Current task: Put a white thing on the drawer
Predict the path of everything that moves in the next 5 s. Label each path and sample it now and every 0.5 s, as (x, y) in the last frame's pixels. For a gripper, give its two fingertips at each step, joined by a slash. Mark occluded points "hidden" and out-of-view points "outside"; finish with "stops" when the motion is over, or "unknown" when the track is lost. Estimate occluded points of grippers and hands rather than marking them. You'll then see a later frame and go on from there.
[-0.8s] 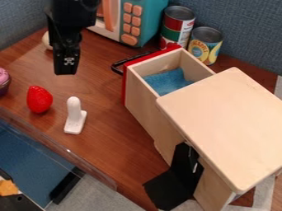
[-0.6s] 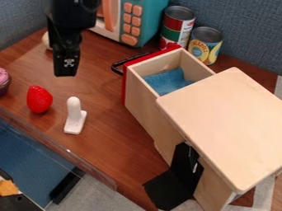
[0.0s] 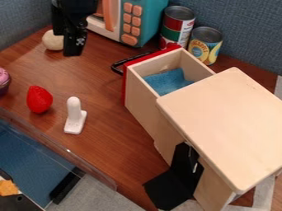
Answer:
cream white egg-shaped toy: (56, 40) (56, 40) (56, 40) (56, 40) (56, 40) (56, 40) (55, 40) (56, 28) (65, 11) (94, 12) (130, 30)
black robot gripper: (72, 55)/(59, 34) (65, 43)/(54, 25) (59, 33)/(49, 17) (57, 30)/(47, 15) (59, 37)/(49, 24) (59, 43)/(49, 29) (60, 47)/(50, 34) (61, 36)/(51, 23) (72, 20)/(60, 6) (102, 22)/(89, 7) (138, 41)/(126, 24)

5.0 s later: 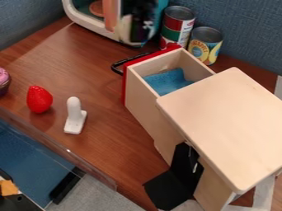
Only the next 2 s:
cream white egg-shaped toy: (130, 30) (150, 49) (157, 59) (164, 69) (169, 81)
black robot gripper: (138, 41)/(126, 24) (156, 61)/(146, 43) (165, 71)/(151, 54) (173, 81)/(157, 64) (181, 85)/(159, 68)

